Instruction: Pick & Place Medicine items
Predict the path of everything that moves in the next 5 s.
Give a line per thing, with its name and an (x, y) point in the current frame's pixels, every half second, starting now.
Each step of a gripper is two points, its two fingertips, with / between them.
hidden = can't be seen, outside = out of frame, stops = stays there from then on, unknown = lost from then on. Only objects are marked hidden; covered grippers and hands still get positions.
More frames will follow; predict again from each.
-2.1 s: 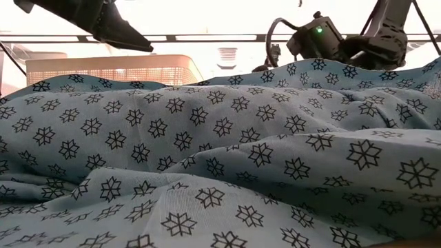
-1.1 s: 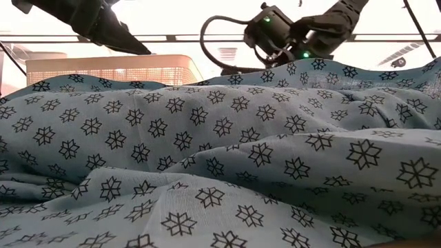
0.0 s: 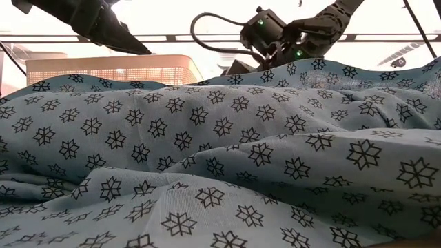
robot's right gripper: (230, 142)/(214, 121) (219, 133)/(212, 116) (219, 133)/(211, 115) (219, 134)/(212, 115) (222, 136)/(209, 113) (228, 141)/(209, 117) (222, 146)/(205, 120) (204, 159)/(191, 129) (203, 157)/(192, 131) (202, 156)/(191, 130) (199, 154)/(191, 129)

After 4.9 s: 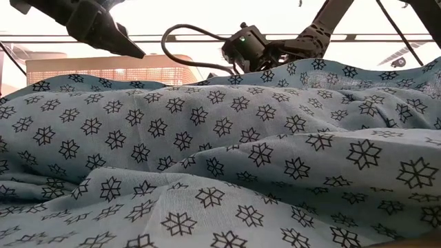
white patterned gown: hidden hidden hidden hidden hidden hidden hidden hidden (225, 63) (203, 57) (181, 52)
robot's right gripper: (200, 155)/(191, 130) (197, 152)/(188, 129) (196, 150)/(186, 126) (194, 164)/(185, 139) (192, 158)/(188, 143) (192, 154)/(189, 147) (197, 151)/(195, 144) (213, 116)/(209, 111) (234, 63)/(232, 59) (223, 0)/outside outside

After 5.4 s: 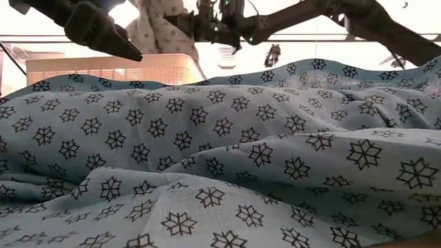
white patterned gown: (164, 47) (156, 60) (149, 72) (148, 75) (147, 77) hidden hidden hidden hidden hidden hidden
large white mesh basket: (117, 110) (123, 110) (130, 110) stops
robot's right gripper: (168, 11)/(167, 14) (169, 52)/(170, 54) (174, 73)/(175, 75) (173, 76)/(173, 77) (170, 75)/(172, 77) (169, 74)/(171, 77) (169, 70)/(171, 73) (176, 40)/(176, 43) outside/(183, 7) outside outside

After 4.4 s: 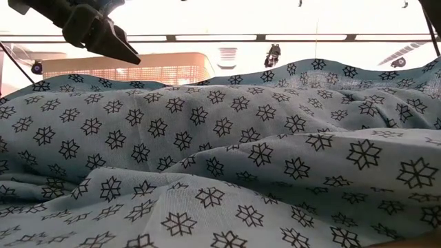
robot's left gripper: (147, 63)/(141, 62) (147, 63)/(141, 62) (147, 63)/(141, 62) (147, 63)/(141, 62) (155, 37)/(150, 35) outside outside outside outside outside outside

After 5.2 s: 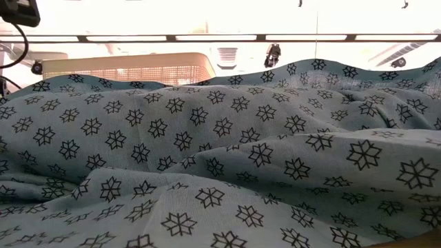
blue snowflake-patterned gown: (224, 160) (224, 160) (224, 160) (224, 160) (224, 160) (224, 160) (224, 161) (221, 167) (213, 169) (212, 169) (213, 165)
robot's right gripper: outside outside outside outside/(249, 20) (226, 22)/(231, 56) (221, 13)/(229, 60) (228, 53)/(235, 98) (260, 149)/(250, 149) (265, 228)/(252, 193) (264, 218)/(254, 189) (257, 204)/(251, 189)

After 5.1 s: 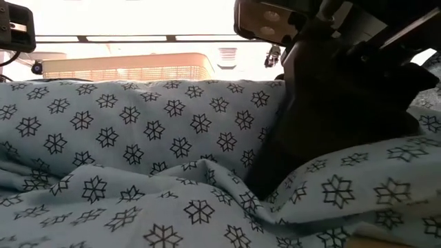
blue snowflake-patterned gown: (214, 164) (214, 159) (210, 93) (208, 30) (220, 13) (237, 5) (213, 3) (176, 5) (168, 39) (148, 49) (154, 60)
robot's right gripper: (256, 202)/(251, 189) (237, 176)/(238, 167) (235, 116)/(236, 113) (228, 10)/outside (232, 8)/outside (252, 5)/outside (229, 0)/outside (191, 3)/(196, 0) (181, 40)/(185, 36) (159, 42)/(163, 41) (166, 58)/(171, 58)

